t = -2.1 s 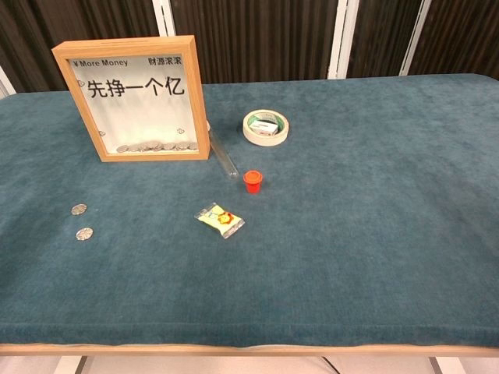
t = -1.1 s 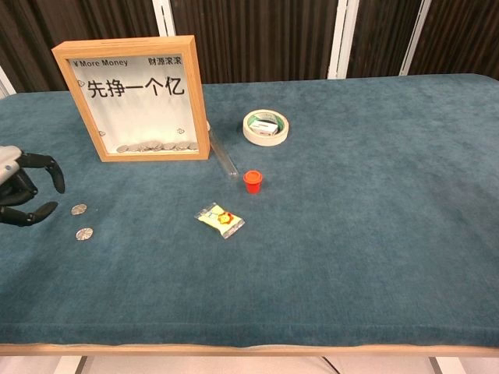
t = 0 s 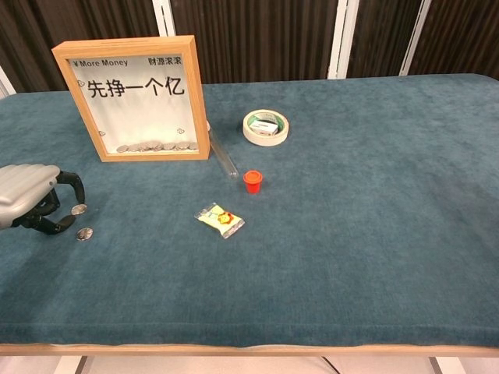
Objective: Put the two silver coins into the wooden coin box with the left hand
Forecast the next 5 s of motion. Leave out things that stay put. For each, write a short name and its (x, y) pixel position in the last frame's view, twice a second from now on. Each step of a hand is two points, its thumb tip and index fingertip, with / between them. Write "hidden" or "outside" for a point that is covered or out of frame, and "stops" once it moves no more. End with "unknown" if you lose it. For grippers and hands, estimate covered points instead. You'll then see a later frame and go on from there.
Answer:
silver coin: (79, 210) (79, 210) (78, 206) (77, 206) (78, 206) (78, 198) (60, 123) (30, 5) (79, 1) (104, 26) (112, 33)
left robot hand: (74, 217)/(82, 203) (75, 217)/(81, 204) (76, 215)/(81, 204) (76, 211)/(80, 204) (78, 207)/(79, 203) (79, 199)/(78, 196) (61, 123)/(59, 120) (30, 5)/(28, 1) (77, 0)/(75, 0) (104, 23)/(102, 19) (112, 30)/(111, 26)

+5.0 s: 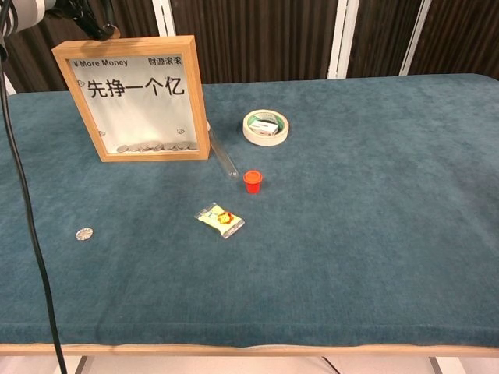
silver coin: (112, 33) (114, 37) (143, 121) (150, 145) stops
left robot hand: (112, 30)/(111, 26) (116, 34)/(113, 30) (109, 37)/(118, 20) (111, 28)/(126, 6) (52, 172)/(71, 152) (66, 250)/(80, 231) (76, 246)/(87, 231) (79, 243)/(90, 231) (79, 242)/(89, 231) (77, 240)/(84, 231) (77, 238)/(80, 232)

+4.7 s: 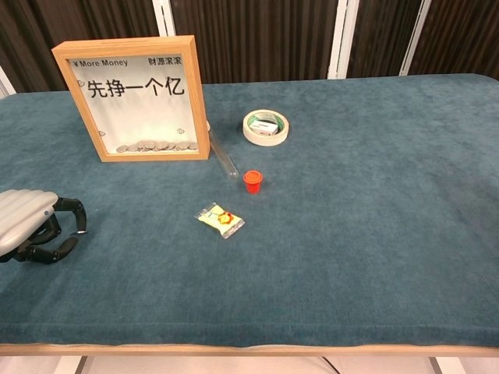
silver coin: (80, 233) (76, 236) (79, 235) (77, 231) (72, 173) (76, 78) (85, 13) (100, 27) (111, 34) (117, 36) (118, 37)
left robot hand: (77, 239)/(82, 231) (77, 237)/(79, 233) (77, 235)/(79, 231) (77, 231)/(77, 228) (70, 175)/(71, 171) (75, 78)/(75, 74) (84, 11)/(82, 6) (100, 24)/(96, 20) (111, 32)/(108, 27) (117, 36)/(115, 29) (118, 39)/(115, 30)

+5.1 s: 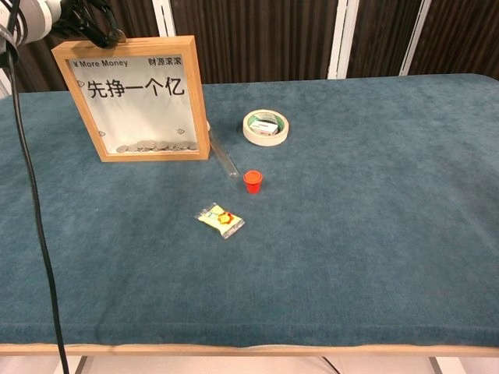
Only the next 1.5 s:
silver coin: (118, 37) (155, 135) (160, 140) (160, 140)
left robot hand: (118, 39)/(115, 30) (115, 36)/(119, 26) (96, 17)/(84, 4) outside

